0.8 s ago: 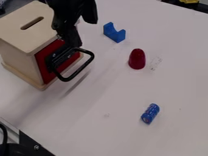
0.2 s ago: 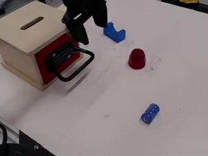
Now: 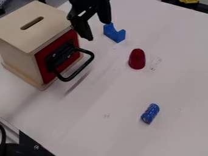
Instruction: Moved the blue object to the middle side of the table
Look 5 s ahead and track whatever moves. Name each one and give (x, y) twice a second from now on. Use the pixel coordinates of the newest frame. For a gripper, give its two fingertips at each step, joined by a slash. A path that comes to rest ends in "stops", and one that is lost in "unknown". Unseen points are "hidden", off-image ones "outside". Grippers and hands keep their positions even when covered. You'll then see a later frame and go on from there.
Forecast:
blue arch block: (114, 33) (114, 33) (114, 33) (115, 32) (118, 28) (121, 25) (128, 28) (139, 40) (151, 53) (158, 63) (164, 73)
black robot gripper: (91, 40)/(108, 23) (103, 34)/(117, 19) (113, 33)/(126, 20) (117, 37)/(131, 28) (118, 36)/(132, 27) (120, 34)/(133, 26) (126, 39)/(138, 31) (136, 53)/(151, 45) (147, 67)/(164, 58) (154, 77)/(171, 69) (161, 87)/(178, 80)

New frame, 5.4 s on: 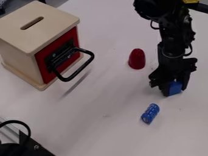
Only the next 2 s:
black robot gripper: (166, 96)/(184, 89) (165, 97)/(187, 88) (164, 92)/(188, 82) (164, 85)/(188, 74) (163, 80)/(188, 70)

